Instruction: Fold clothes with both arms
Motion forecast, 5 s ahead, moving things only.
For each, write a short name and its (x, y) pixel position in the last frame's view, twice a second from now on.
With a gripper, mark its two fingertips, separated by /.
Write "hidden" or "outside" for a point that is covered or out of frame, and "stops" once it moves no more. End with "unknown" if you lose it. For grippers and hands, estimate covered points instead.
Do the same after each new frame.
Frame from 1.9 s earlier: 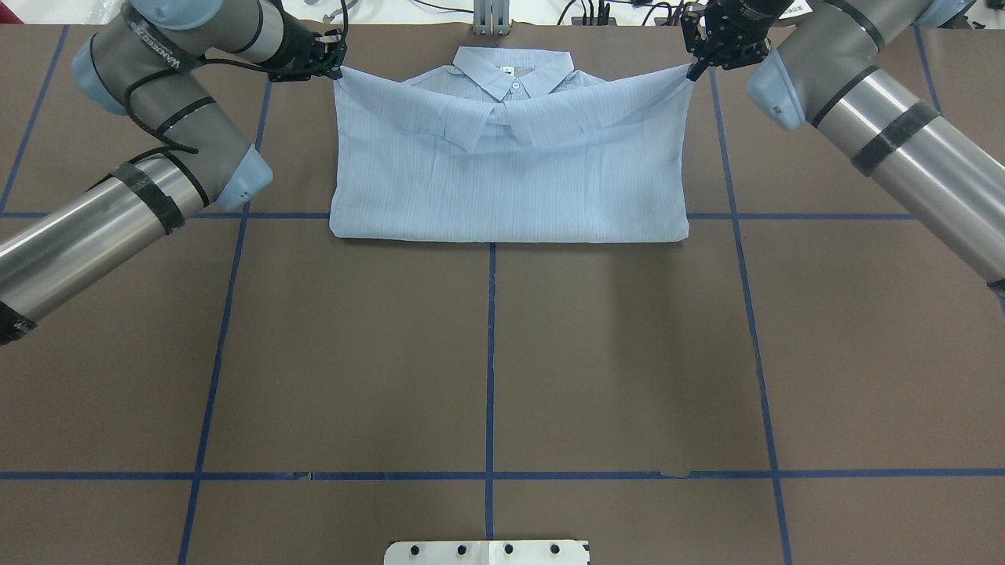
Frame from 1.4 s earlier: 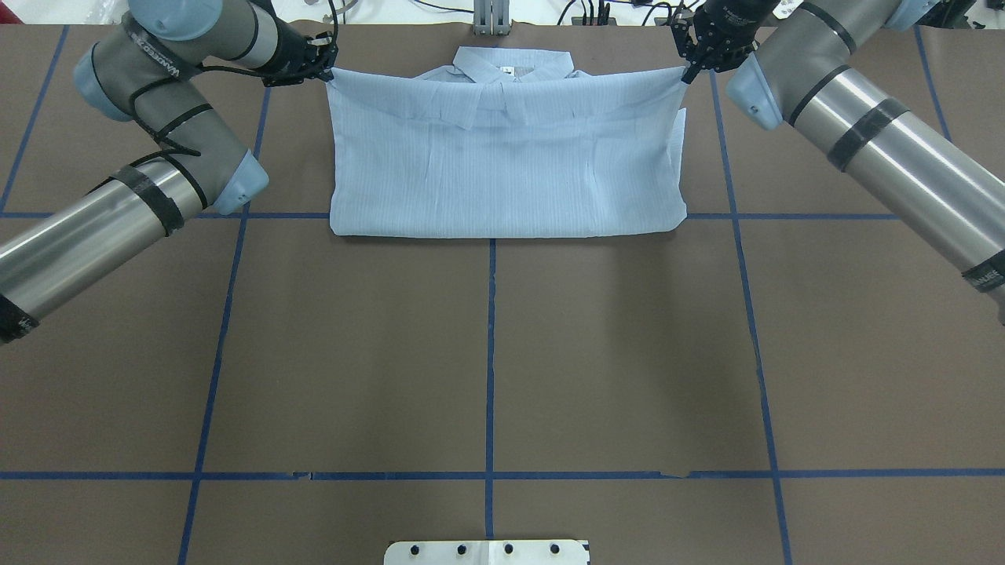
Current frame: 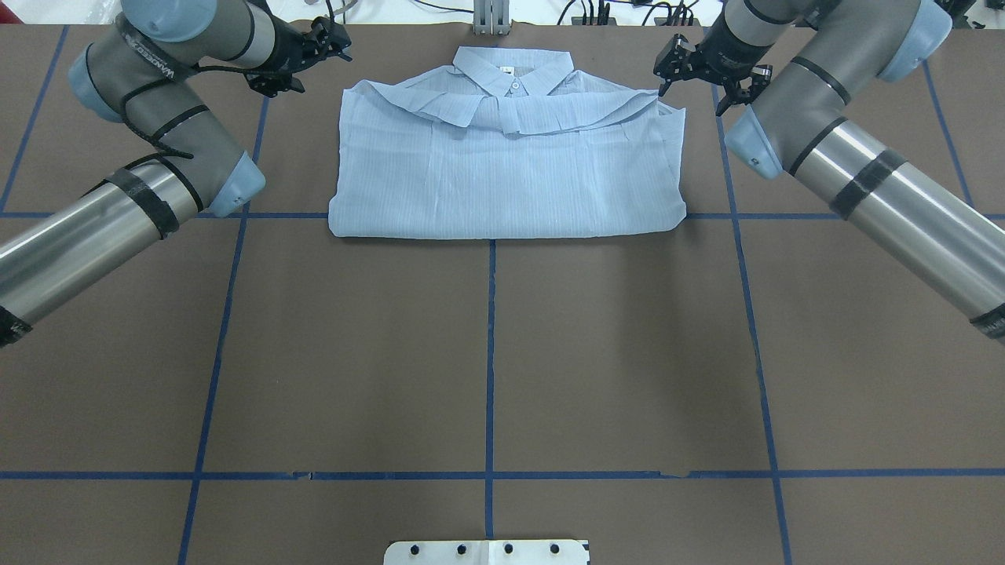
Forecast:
light blue collared shirt: (507, 157) (507, 157) (507, 157) (507, 157) (508, 158) (529, 173) (569, 218) (601, 273) (626, 331) (652, 389) (658, 403)
robot's left gripper: (303, 86)/(346, 58) (299, 88)/(342, 60) (295, 91)/(338, 63) (290, 94)/(333, 66) (290, 94)/(333, 66) (289, 93)/(332, 65) (279, 98)/(322, 70) (267, 105)/(310, 76) (258, 111)/(301, 82) (308, 157)/(352, 129) (388, 266)/(436, 229)
robot's right gripper: (661, 95)/(714, 113) (658, 171)/(710, 185) (661, 206)/(700, 215) (667, 220)/(682, 223) (673, 219)/(673, 219) (701, 251)/(701, 251) (736, 349)/(737, 349) (749, 552)/(750, 552) outside (693, 471)/(757, 478) (686, 306)/(746, 323)

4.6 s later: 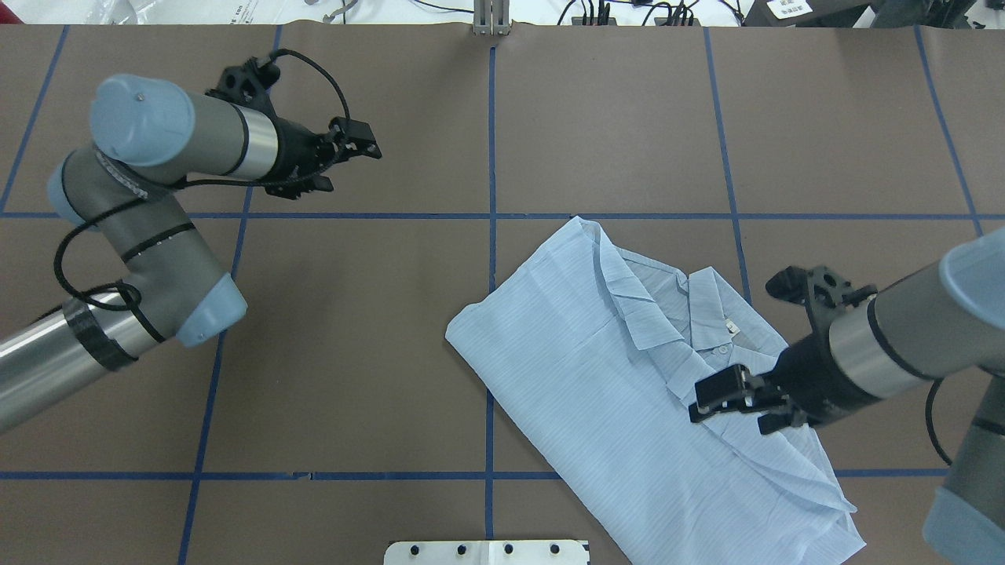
light blue collared shirt: (658, 403) (658, 403) (658, 403) (658, 403) (658, 403) (660, 402) (638, 387) (561, 333) (515, 286) (504, 266) (502, 265)
robot's left gripper: (331, 182)/(375, 153) (401, 289)/(449, 251) (436, 329)/(483, 295) (440, 340)/(483, 308) (442, 340)/(480, 313) (462, 330)/(471, 324) (453, 287)/(453, 287) (402, 178)/(403, 178) (406, 96)/(406, 96) (416, 72)/(417, 72) (389, 80)/(429, 59)
robot's right gripper: (691, 422)/(755, 432) (685, 285)/(744, 302) (692, 258)/(750, 269) (691, 257)/(750, 267) (692, 256)/(750, 266) (696, 252)/(754, 264) (699, 249)/(757, 261) (700, 243)/(758, 255) (692, 232)/(750, 245) (687, 228)/(745, 241) (675, 224)/(733, 237)

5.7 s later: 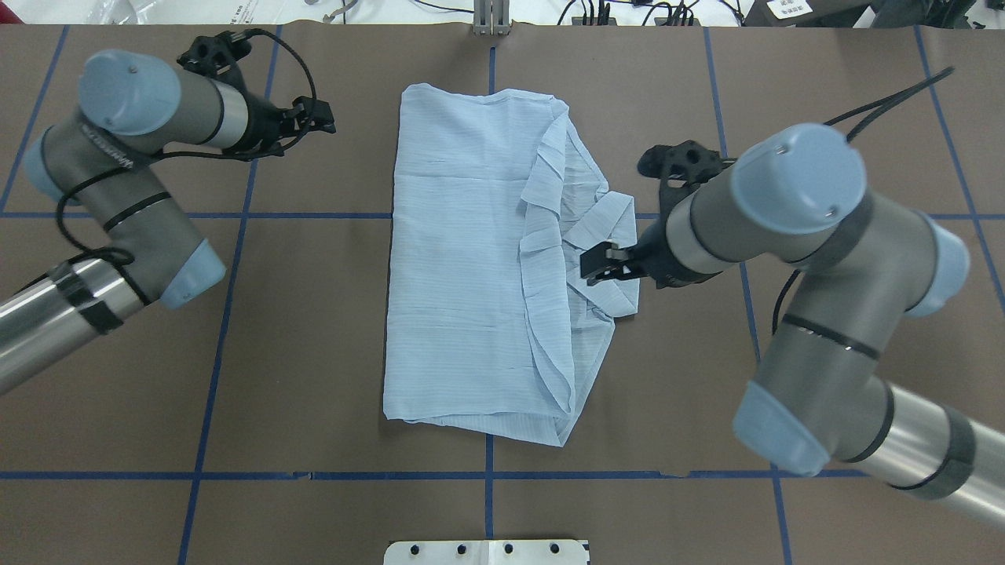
robot's left gripper: (284, 148)/(331, 128) (221, 190)/(273, 169) (214, 200)/(266, 179) (216, 203)/(268, 182) (219, 206)/(270, 185) (228, 212)/(279, 192) (252, 224)/(303, 202) (262, 220)/(314, 199) (282, 237)/(334, 215) (336, 315)/(388, 290) (370, 390)/(424, 369)
robot's right gripper: (593, 277)/(656, 280) (533, 331)/(595, 321) (525, 362)/(583, 346) (530, 374)/(586, 356) (541, 378)/(596, 359) (561, 361)/(616, 340) (635, 347)/(690, 324) (647, 315)/(705, 291) (619, 288)/(680, 266) (612, 293)/(677, 282) (598, 312)/(664, 305)

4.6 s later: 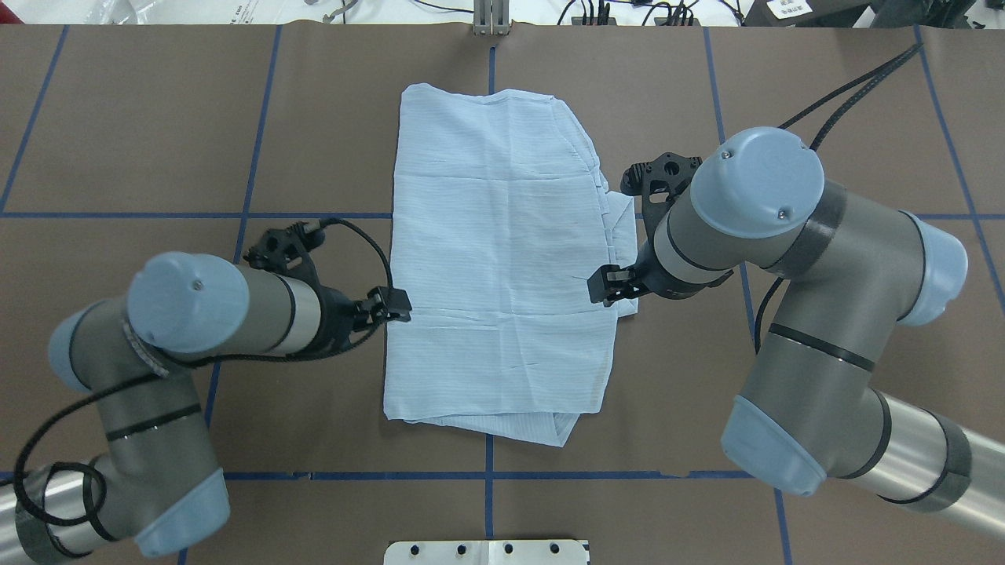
robot's left gripper: (349, 337)/(403, 313) (370, 397)/(424, 377) (370, 405)/(420, 387) (376, 408)/(421, 392) (382, 413)/(420, 399) (393, 410)/(411, 404) (403, 408)/(404, 407) stops
robot's right gripper: (608, 299)/(674, 290) (597, 315)/(663, 308) (596, 317)/(662, 310) (596, 316)/(662, 309) (595, 317)/(661, 310) (595, 317)/(661, 310) (583, 329)/(650, 326) (533, 383)/(596, 406) (539, 386)/(587, 428) (538, 385)/(580, 430) (530, 398)/(573, 442)

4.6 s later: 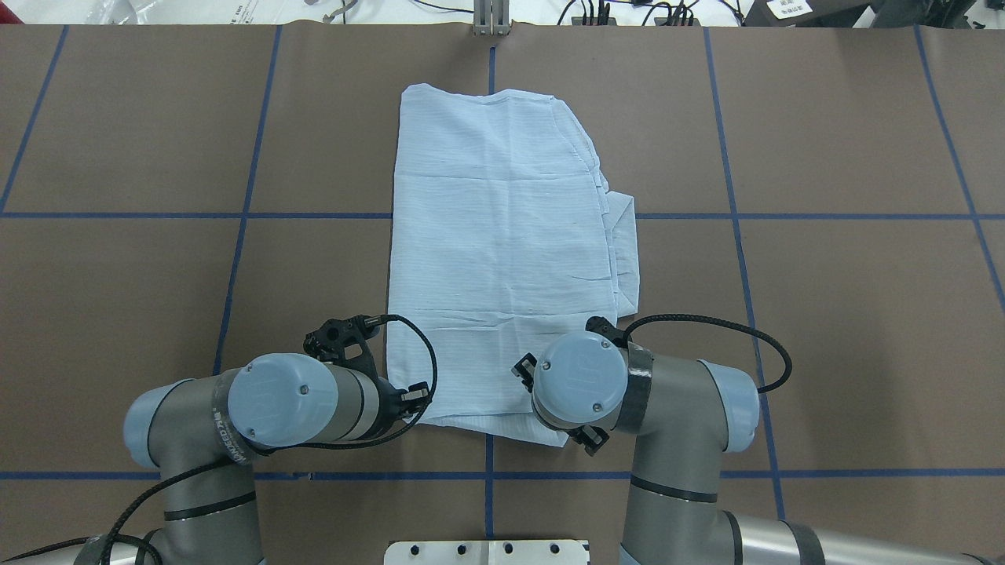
light blue collared shirt: (502, 265) (502, 265) (502, 265) (502, 266) (502, 268) (502, 268) (504, 276) (507, 302) (505, 324) (500, 343) (495, 363)
robot's left gripper: (406, 409)/(407, 408) (406, 409)/(407, 409) (406, 409)/(406, 409) (405, 410)/(406, 409) (404, 410)/(405, 410) (408, 410)/(409, 409) (411, 407)/(412, 407) (400, 420)/(401, 420) (381, 464)/(382, 464) (344, 525)/(346, 525) (366, 490)/(367, 490)
robot's right gripper: (534, 387)/(577, 431) (530, 400)/(573, 444) (533, 407)/(566, 440) (538, 412)/(561, 436) (547, 419)/(551, 424) (547, 420)/(547, 421) (558, 424)/(558, 424) (555, 446)/(555, 446) (563, 490)/(564, 490) (570, 508)/(571, 508) (567, 451)/(567, 452)

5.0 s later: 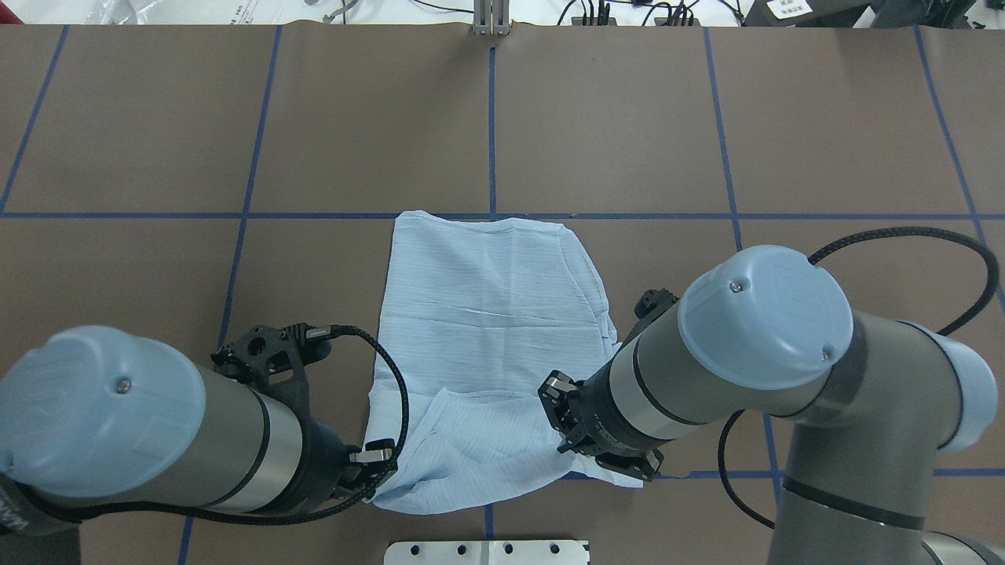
light blue collared shirt: (495, 364) (497, 357) (500, 343) (501, 328) (501, 316) (501, 314) stops
robot's left gripper: (367, 487)/(368, 486) (371, 460)/(372, 459) (369, 375)/(370, 374) (386, 294)/(387, 294) (398, 239)/(399, 239) (402, 214)/(403, 213) (389, 217)/(415, 208) (355, 210)/(408, 192) (268, 209)/(325, 193) (118, 185)/(182, 181) outside
robot's right gripper: (566, 449)/(567, 449) (561, 431)/(562, 431) (577, 348)/(577, 348) (562, 260)/(563, 260) (556, 228)/(557, 229) (556, 226)/(557, 226) (544, 205)/(572, 225) (549, 166)/(599, 197) (662, 131)/(719, 149) (820, 120)/(881, 118) (962, 140)/outside

